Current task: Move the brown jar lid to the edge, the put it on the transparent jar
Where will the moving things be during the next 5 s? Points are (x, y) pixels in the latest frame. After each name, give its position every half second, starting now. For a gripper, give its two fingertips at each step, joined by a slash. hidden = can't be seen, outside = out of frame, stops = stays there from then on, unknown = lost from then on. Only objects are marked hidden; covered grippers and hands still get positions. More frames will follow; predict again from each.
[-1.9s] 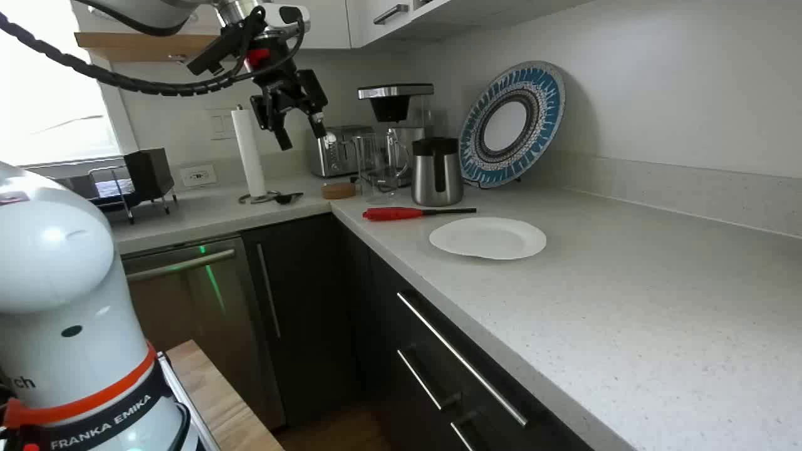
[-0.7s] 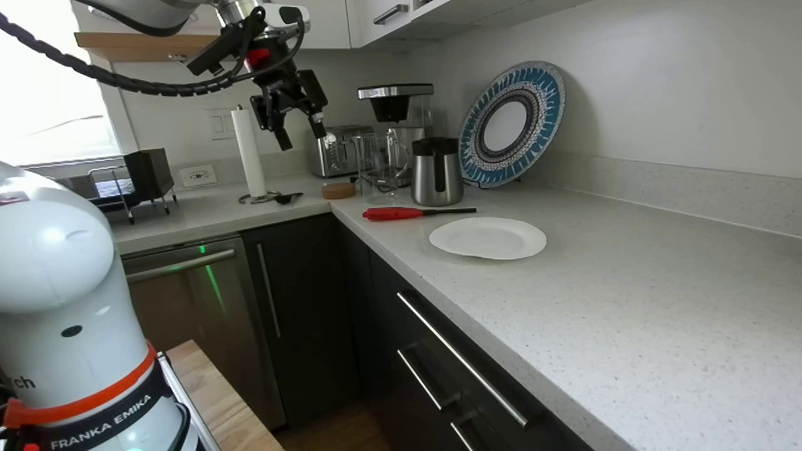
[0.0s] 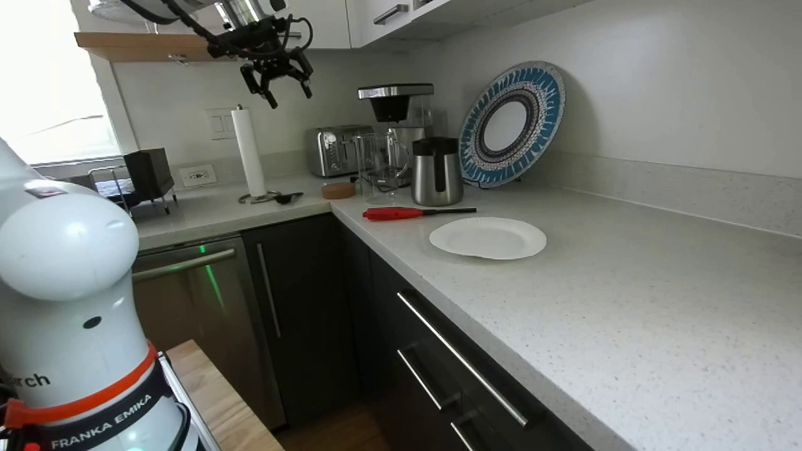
brown round jar lid: (338, 190) (338, 190) (338, 190) (338, 190) (338, 190) (338, 190) (338, 190) (338, 190) (335, 190) (328, 191) (320, 192)
gripper: (310, 98)/(279, 108) (304, 103)/(272, 111) (303, 101)/(272, 109) (308, 123)/(279, 130) (326, 150)/(302, 153) (335, 162)/(316, 162) (341, 169)/(325, 170) (349, 179)/(334, 179) (349, 183)/(336, 181) (339, 184)/(326, 180) (327, 188)/(314, 183)

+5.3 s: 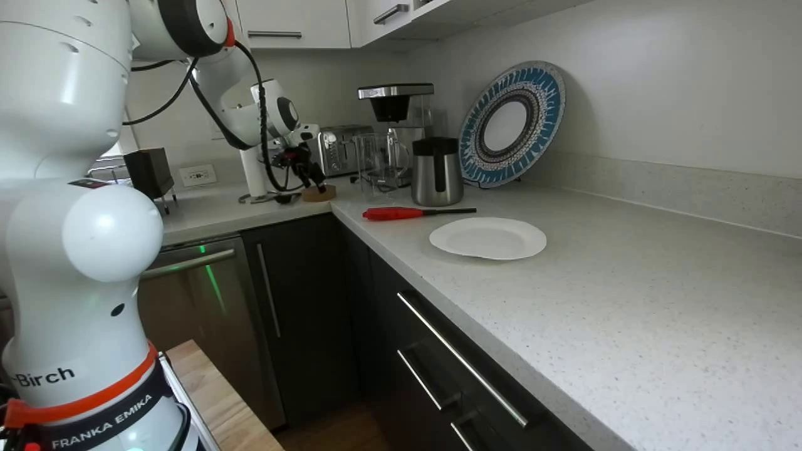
gripper: (324, 192)/(310, 187) (321, 192)/(305, 189) (324, 178)/(307, 176) (332, 173)/(313, 171) (333, 177)/(314, 175) (329, 182)/(310, 180) (329, 185)/(310, 185) (330, 186)/(310, 186) (327, 186)/(306, 187) stops

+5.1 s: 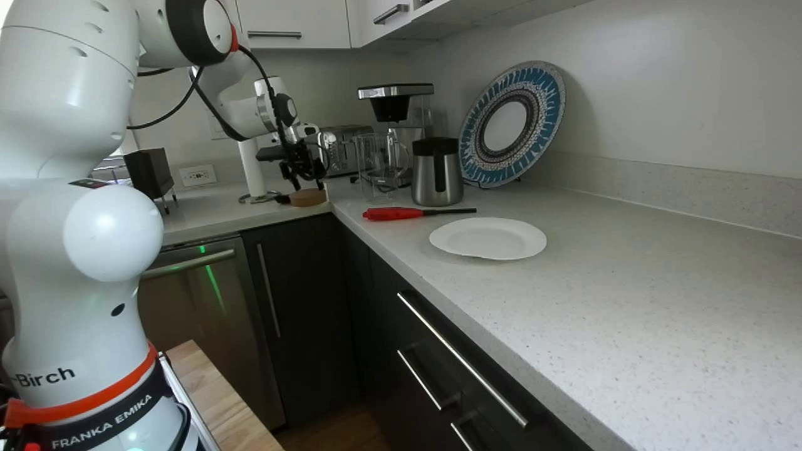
gripper: (322, 189)/(300, 190) (321, 189)/(299, 191) (320, 190)/(298, 191) (322, 183)/(300, 184) (307, 167)/(283, 166) (264, 147)/(237, 146) (249, 134)/(221, 135) (257, 144)/(232, 143) (263, 144)/(240, 139) (295, 177)/(279, 159) (292, 179)/(282, 155)

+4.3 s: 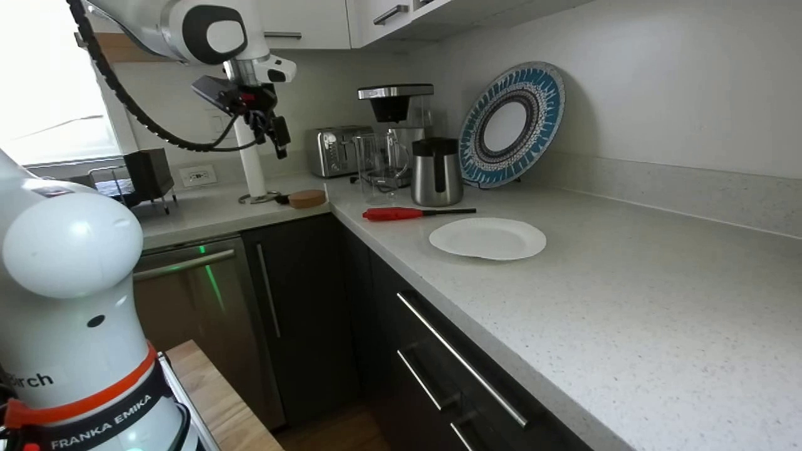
gripper: (283, 158)/(263, 145) (295, 189)/(283, 168) (294, 170)/(284, 145) (295, 171)/(284, 146) (300, 181)/(291, 155) (297, 198)/(289, 171) (305, 210)/(298, 183) (308, 210)/(302, 182) stops

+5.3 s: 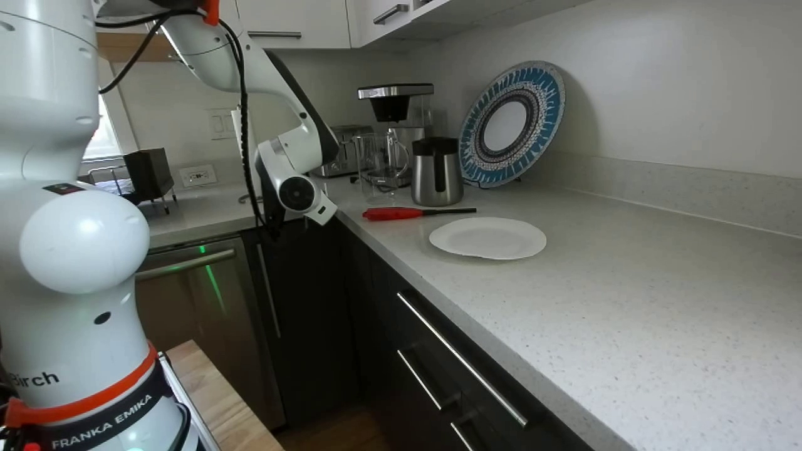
brown round jar lid: hidden hidden hidden hidden (333, 100) (346, 101) (353, 101) (357, 106) (367, 119) (372, 124) (376, 124)
gripper: (308, 210)/(305, 186) (308, 205)/(306, 189) (313, 194)/(311, 183) (319, 151)/(317, 139) (322, 109)/(321, 96) (342, 103)/(341, 90) (347, 106)/(346, 92) (351, 109)/(350, 96) (361, 123)/(360, 110) (365, 129)/(364, 116) (370, 128)/(370, 116)

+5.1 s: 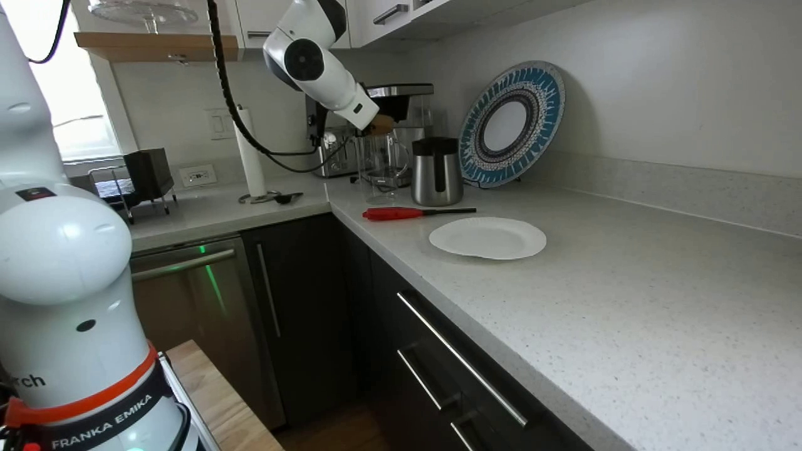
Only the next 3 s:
gripper: (371, 129)/(370, 116) (372, 130)/(370, 117) (371, 131)/(368, 110) (369, 128)/(365, 103) (367, 126)/(362, 97) (361, 121)/(354, 93) (354, 148)/(347, 123)

